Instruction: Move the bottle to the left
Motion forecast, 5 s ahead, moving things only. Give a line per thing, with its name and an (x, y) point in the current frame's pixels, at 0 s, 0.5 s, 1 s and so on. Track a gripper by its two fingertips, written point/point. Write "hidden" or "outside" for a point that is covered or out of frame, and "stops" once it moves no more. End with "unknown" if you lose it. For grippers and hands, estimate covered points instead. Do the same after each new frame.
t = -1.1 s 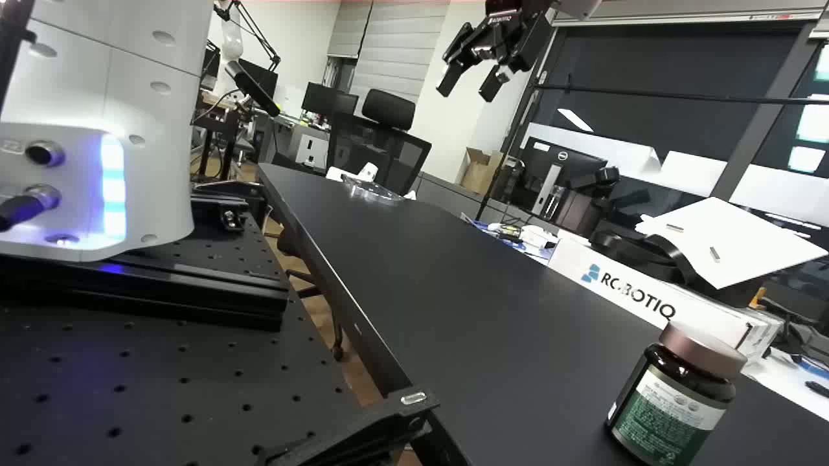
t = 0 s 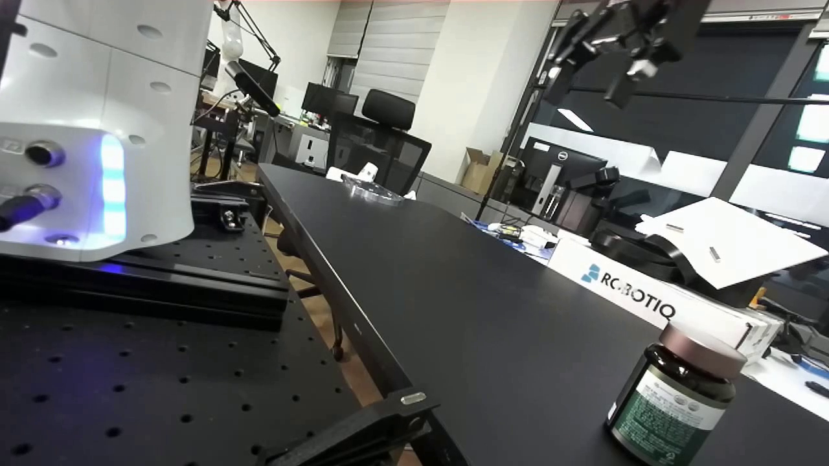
gripper: (613, 107)/(554, 104) outside/(746, 146) (820, 256)/(756, 238) (761, 294)/(722, 283) (745, 324)/(712, 311) (763, 368)/(728, 344) (763, 368)/(728, 343) (753, 359)/(721, 335) (751, 355)/(720, 332) (742, 357)/(713, 334) (731, 362)/(705, 339)

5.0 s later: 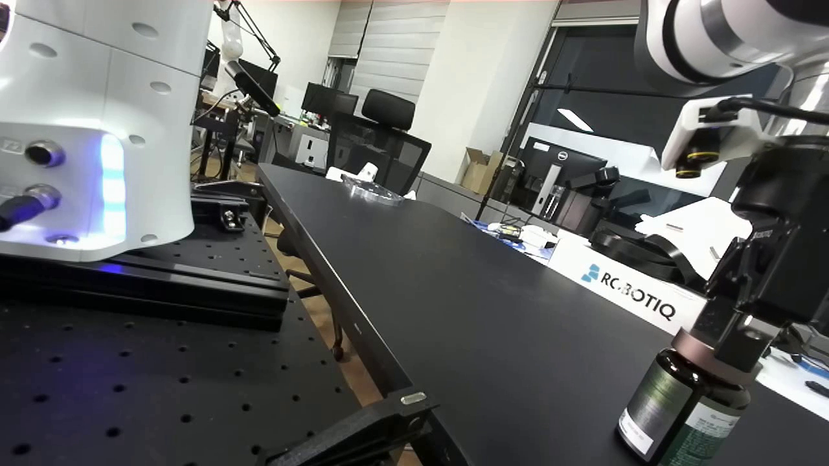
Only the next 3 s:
dark bottle with green label: (688, 401) (685, 400) (703, 308) (622, 196) (542, 201) (462, 213) (392, 224)
gripper: (731, 362)/(705, 339) (712, 371)/(694, 352) (725, 277)/(708, 267) (645, 167)/(632, 164) (504, 159)/(496, 155) (435, 181)/(428, 178) (407, 202)/(401, 198)

